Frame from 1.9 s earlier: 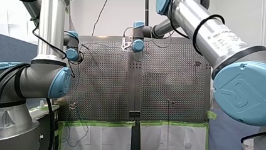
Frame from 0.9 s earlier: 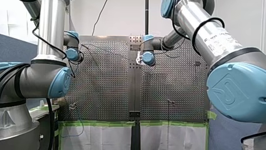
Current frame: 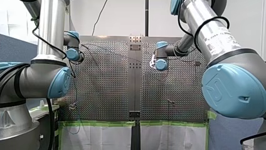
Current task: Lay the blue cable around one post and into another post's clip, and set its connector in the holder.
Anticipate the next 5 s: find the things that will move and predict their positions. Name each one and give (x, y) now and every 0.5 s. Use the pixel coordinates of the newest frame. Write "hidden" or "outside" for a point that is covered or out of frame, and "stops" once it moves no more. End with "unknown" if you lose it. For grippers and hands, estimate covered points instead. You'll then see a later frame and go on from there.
blue cable: (80, 75) (85, 70) (91, 68) (95, 68) (99, 70) (102, 72) (104, 74) stops
robot's left gripper: (80, 58) (81, 59) (82, 59) (82, 59) (82, 59) (83, 59) (88, 60) (93, 61) (94, 65) (91, 65) (89, 63)
robot's right gripper: (166, 66) (176, 71) (188, 76) (198, 87) (206, 101) (213, 110) (216, 114) (214, 108) (210, 106) (209, 106) (208, 106)

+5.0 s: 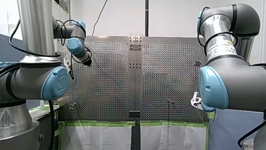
robot's left gripper: (89, 63) (87, 50) (83, 40) (84, 40) (83, 35) (85, 35) (83, 27) (82, 19) (81, 20) (81, 29) (78, 32)

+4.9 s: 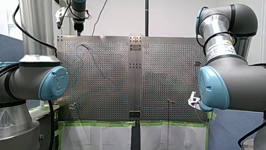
robot's left gripper: (79, 32) (76, 32) (76, 32) (75, 28) (78, 39) (75, 45) (76, 52) (78, 54) (80, 48) (79, 50) (75, 47)

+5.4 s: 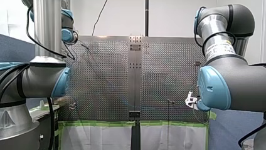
robot's left gripper: (73, 39) (76, 34) (76, 39) (78, 42) (78, 45) (78, 54) (80, 55) (80, 60) (84, 63) (85, 67) (88, 72)

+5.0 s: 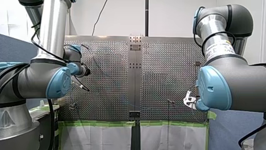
blue cable: (105, 74) (105, 75) (105, 77) (105, 77) (105, 77) (105, 77) (105, 79) (104, 81) stops
robot's left gripper: (88, 72) (85, 78) (79, 76) (74, 79) (76, 86) (82, 83) (85, 81) (79, 79) (74, 72) (76, 73) (78, 70)

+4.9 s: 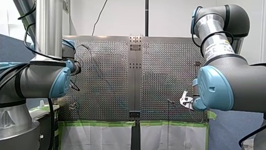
robot's left gripper: (78, 70) (78, 70) (75, 58) (73, 44) (75, 31) (82, 33) (83, 25) (84, 23) (87, 31) (85, 36) (82, 38)

